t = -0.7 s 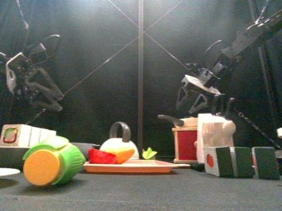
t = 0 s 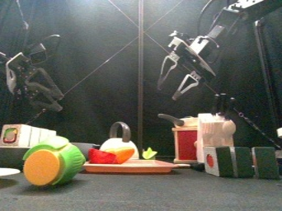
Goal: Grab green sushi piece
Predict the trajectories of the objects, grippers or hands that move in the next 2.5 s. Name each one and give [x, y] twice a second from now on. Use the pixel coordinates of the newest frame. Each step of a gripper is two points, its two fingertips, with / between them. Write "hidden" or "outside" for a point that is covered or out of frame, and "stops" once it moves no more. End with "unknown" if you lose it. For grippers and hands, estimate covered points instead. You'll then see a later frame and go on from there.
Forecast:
right gripper: [159, 89]/[174, 99] [161, 92]/[174, 100] [187, 104]/[190, 106] [201, 137]/[212, 138] [208, 152]/[220, 156] [212, 164]/[225, 171]

